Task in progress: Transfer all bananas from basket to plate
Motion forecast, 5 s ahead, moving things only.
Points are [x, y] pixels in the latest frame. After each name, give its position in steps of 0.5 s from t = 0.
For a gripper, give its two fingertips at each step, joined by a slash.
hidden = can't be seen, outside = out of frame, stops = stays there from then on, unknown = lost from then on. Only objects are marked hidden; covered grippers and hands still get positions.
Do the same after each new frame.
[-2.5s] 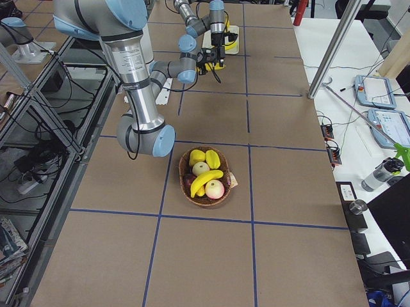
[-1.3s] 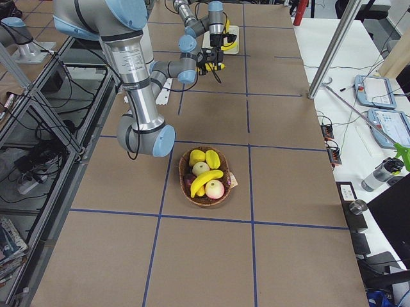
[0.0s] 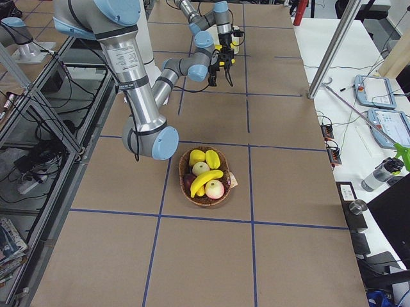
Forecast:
yellow banana: [224, 61] [225, 51] [226, 41] [227, 34] [226, 37] [225, 38] [225, 40] stops
robot's left gripper: [228, 66]/[230, 67] [234, 55]/[237, 57] [233, 38]/[235, 41] [237, 36]/[240, 38] [234, 38]/[237, 39] [231, 37]/[235, 38] [231, 38]/[234, 39] [229, 35]/[237, 39] [228, 35]/[236, 37] [220, 40]/[225, 43] [216, 45]/[218, 50]
robot's right gripper: [217, 71]/[215, 85] [224, 81]/[220, 94] [228, 89]/[225, 102] [228, 91]/[225, 103] [228, 90]/[225, 103] [228, 90]/[225, 103] [228, 90]/[225, 103] [228, 90]/[225, 103] [228, 91]/[225, 103] [227, 104]/[227, 116] [221, 128]/[225, 143]

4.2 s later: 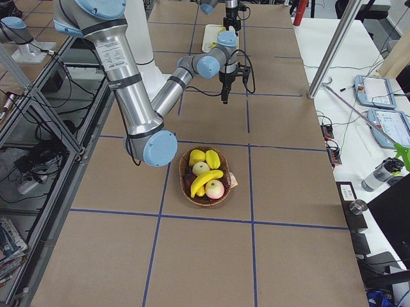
yellow banana: [204, 180] [204, 180] [204, 180] [204, 180] [204, 180] [204, 180] [204, 179] [204, 178] [208, 172] [215, 164] [228, 146]
robot's left gripper: [225, 37]/[232, 39] [218, 41]/[221, 45] [214, 50]/[215, 55] [213, 52]/[213, 58] stops
robot's right gripper: [227, 94]/[225, 106] [225, 115]/[228, 128] [216, 139]/[220, 155] [202, 165]/[210, 180] [195, 177]/[206, 190] [192, 176]/[204, 188] [191, 177]/[201, 188] [193, 181]/[200, 187] [197, 177]/[202, 182] [202, 167]/[206, 173] [216, 147]/[219, 154]

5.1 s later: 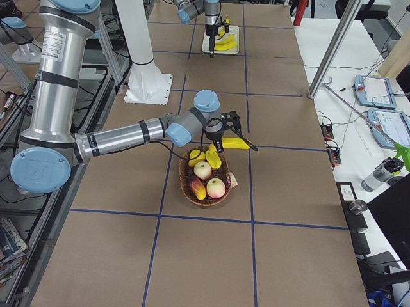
yellow banana: [229, 144] [227, 123] [225, 103] [221, 84] [213, 76] [211, 74] [212, 73] [212, 73] [213, 73] [217, 70] [223, 64]
robot's left gripper: [213, 54]/[212, 58] [213, 54]/[213, 58] [215, 59]/[217, 60] [220, 65]/[225, 64] [222, 70]/[226, 69] [216, 75]/[220, 75] [214, 78]/[217, 78] [215, 78]/[217, 78] [216, 78]/[217, 78] [220, 76]/[222, 76] [230, 68]/[232, 68]
robot's right gripper: [218, 143]/[220, 151] [222, 112]/[222, 120] [219, 92]/[219, 99] [208, 79]/[208, 86] [200, 70]/[201, 77] [200, 68]/[200, 74] [200, 68]/[200, 75] [200, 69]/[200, 76] [201, 65]/[201, 78] [205, 66]/[205, 82] [216, 78]/[214, 93]

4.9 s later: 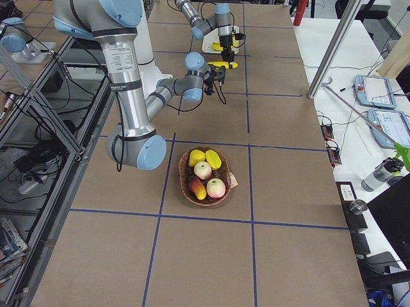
yellow banana: [223, 65] [224, 55] [224, 45] [225, 39] stops
robot's left gripper: [228, 69]/[231, 70] [233, 55]/[236, 56] [229, 46]/[232, 49] [234, 42]/[238, 44] [235, 44]/[239, 46] [235, 46]/[238, 48] [234, 48]/[238, 49] [232, 47]/[236, 49] [231, 44]/[237, 46] [233, 33]/[240, 36] [234, 23]/[237, 28]
robot's right gripper: [214, 76]/[212, 91] [222, 88]/[218, 102] [222, 97]/[221, 110] [223, 101]/[222, 114] [224, 101]/[222, 115] [224, 99]/[222, 113] [223, 98]/[222, 113] [224, 99]/[222, 113] [224, 99]/[222, 113] [224, 100]/[223, 114] [226, 108]/[226, 122]

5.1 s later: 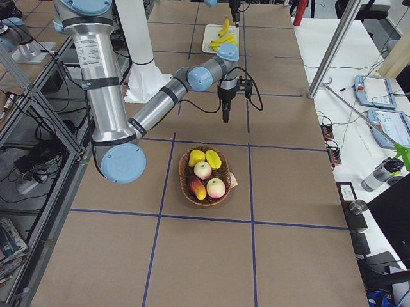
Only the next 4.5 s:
robot's left gripper: [234, 22]/[237, 26] [237, 9]/[236, 15] outside/[233, 4] outside/[230, 1] outside/[227, 1] outside/[225, 1] outside/[224, 0] outside/[220, 1] outside outside
robot's right gripper: [226, 109]/[226, 123] [223, 129]/[227, 145] [209, 171]/[215, 191] [188, 197]/[191, 222] [196, 197]/[196, 221] [204, 185]/[204, 206] [194, 178]/[196, 198] [182, 183]/[184, 204] stops

